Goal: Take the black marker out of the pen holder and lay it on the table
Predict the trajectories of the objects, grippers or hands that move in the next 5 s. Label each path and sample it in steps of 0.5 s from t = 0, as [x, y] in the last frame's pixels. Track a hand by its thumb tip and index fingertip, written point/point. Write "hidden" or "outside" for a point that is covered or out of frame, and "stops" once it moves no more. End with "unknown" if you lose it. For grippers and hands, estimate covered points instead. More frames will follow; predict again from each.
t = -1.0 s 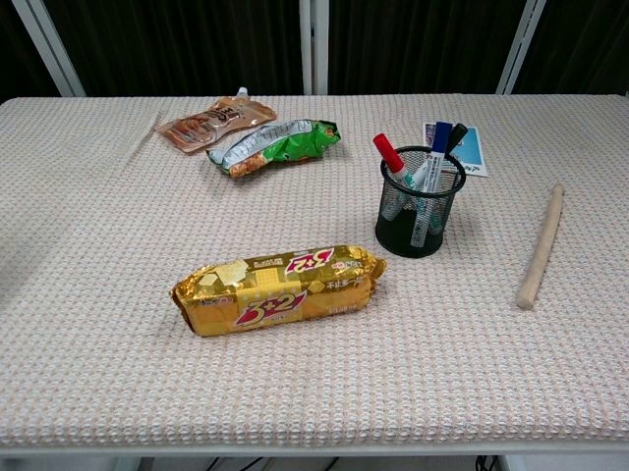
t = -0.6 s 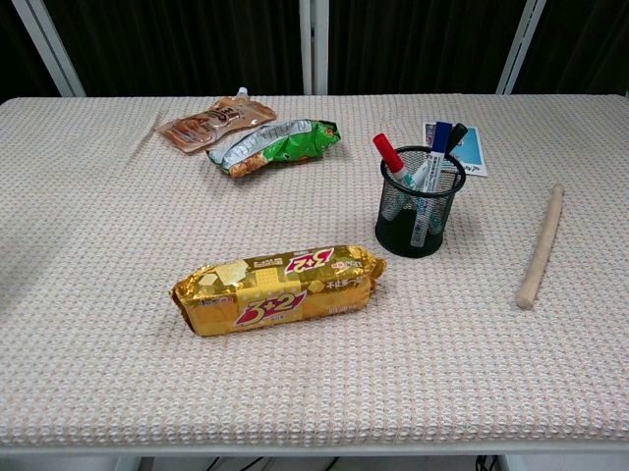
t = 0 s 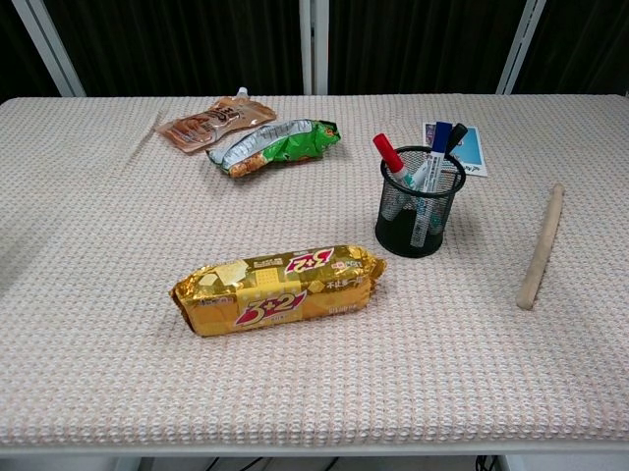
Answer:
black-capped white marker: [424, 173] [424, 173] [424, 173] [424, 173] [424, 173] [431, 164] [491, 101] [541, 76] [524, 150] [476, 219] [465, 228]
five-fingered robot hand: outside [530, 141]/[485, 62] [479, 152]/[445, 108] [466, 146]/[444, 121] [459, 145]/[446, 128] [463, 133]/[454, 121] [529, 66]/[520, 59] [582, 42]/[572, 37] [551, 125]/[542, 116] [557, 187]/[505, 89] outside

